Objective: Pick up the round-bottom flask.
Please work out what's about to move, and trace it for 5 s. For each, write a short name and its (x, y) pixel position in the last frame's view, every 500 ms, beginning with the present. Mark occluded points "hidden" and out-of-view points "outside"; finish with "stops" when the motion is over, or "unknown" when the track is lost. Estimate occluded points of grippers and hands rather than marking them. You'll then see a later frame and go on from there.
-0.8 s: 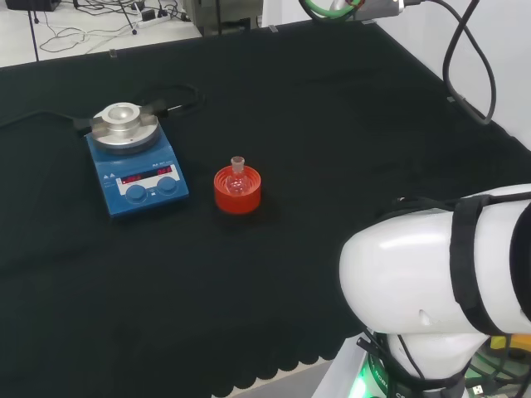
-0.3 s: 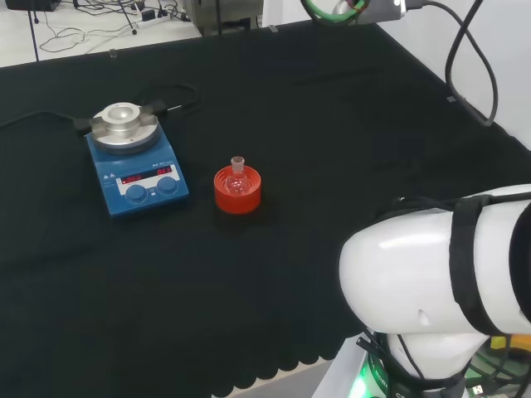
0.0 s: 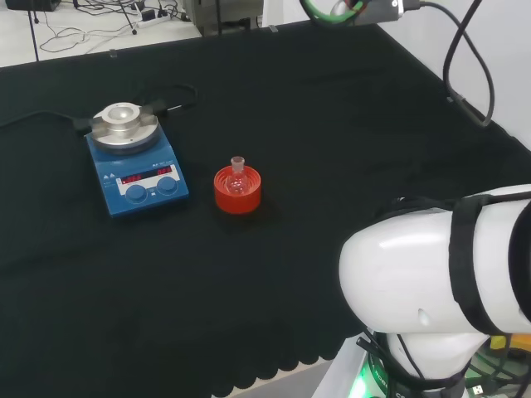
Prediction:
robot's hand: outside outside (283, 38) (278, 88) (268, 120) (255, 141) (254, 148) (237, 162) (235, 159) (237, 163) (237, 166)

